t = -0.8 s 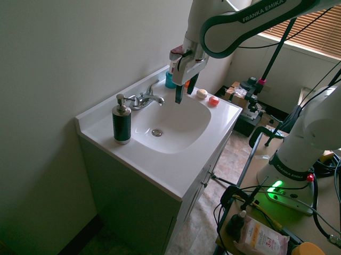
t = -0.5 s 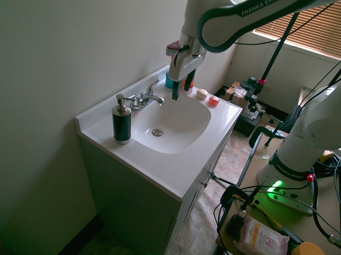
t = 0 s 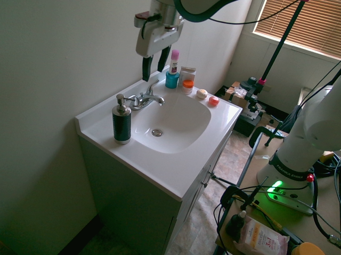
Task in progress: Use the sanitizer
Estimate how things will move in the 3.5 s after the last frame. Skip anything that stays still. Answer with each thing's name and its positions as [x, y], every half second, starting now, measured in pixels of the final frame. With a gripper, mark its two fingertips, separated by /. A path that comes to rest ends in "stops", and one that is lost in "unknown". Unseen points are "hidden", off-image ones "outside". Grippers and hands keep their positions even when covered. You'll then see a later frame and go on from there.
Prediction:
robot gripper: [145, 81]/[160, 71] [124, 79]/[135, 72] [122, 85]/[130, 80] [121, 91]/[125, 88] [124, 94]/[126, 93] [140, 90]/[142, 89] [155, 85]/[157, 84] [164, 83]/[166, 82]

